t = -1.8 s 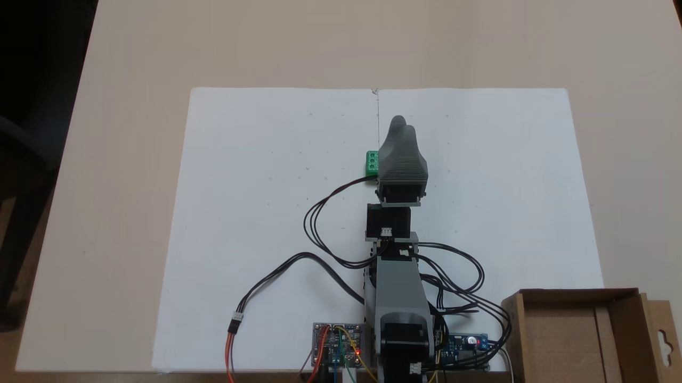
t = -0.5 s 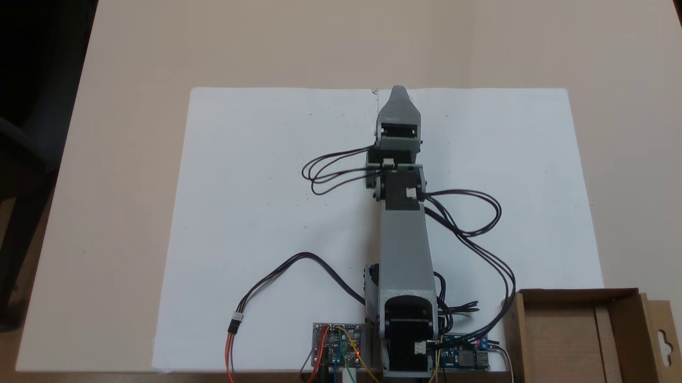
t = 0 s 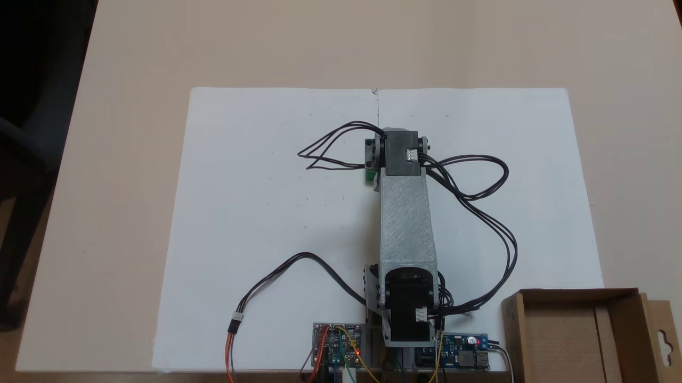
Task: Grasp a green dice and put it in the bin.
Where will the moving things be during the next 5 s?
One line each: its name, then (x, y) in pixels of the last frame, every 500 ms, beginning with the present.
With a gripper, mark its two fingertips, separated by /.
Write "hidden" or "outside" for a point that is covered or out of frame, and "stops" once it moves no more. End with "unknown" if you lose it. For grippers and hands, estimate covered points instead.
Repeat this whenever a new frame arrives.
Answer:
gripper: (382, 112)/(384, 152) (366, 139)/(376, 175) (361, 113)/(372, 148) (356, 109)/(370, 144) (356, 105)/(369, 139) (355, 110)/(368, 144) (355, 117)/(368, 150) (356, 122)/(369, 153) (360, 133)/(370, 161) (364, 145)/(369, 160) (377, 117)/(382, 133)

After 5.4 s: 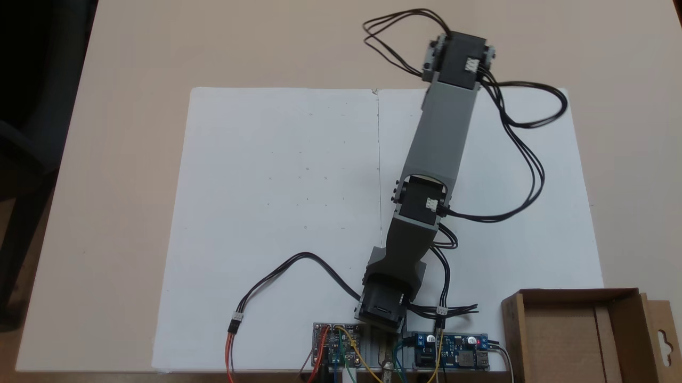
gripper: (443, 73)/(442, 93) (590, 160)/(568, 171) (645, 311)/(617, 302) (651, 338)/(609, 318) (663, 338)/(610, 314) (649, 184)/(594, 196) (489, 42)/(472, 86) (380, 37)/(383, 81) (390, 73)/(390, 113) (391, 73)/(390, 109) (387, 131)/(386, 162)

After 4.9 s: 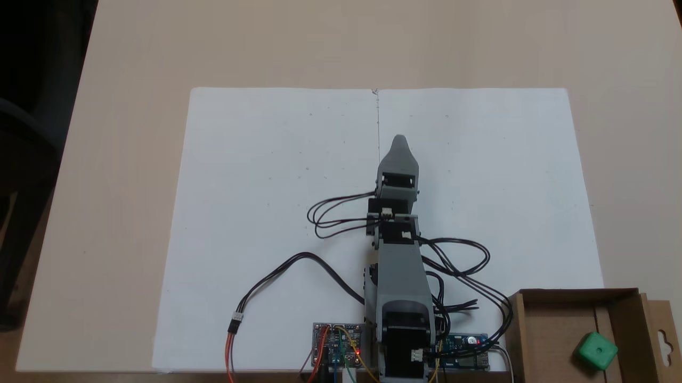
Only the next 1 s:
gripper: (388, 119)/(387, 151) (389, 135)/(387, 162) (389, 135)/(387, 161)

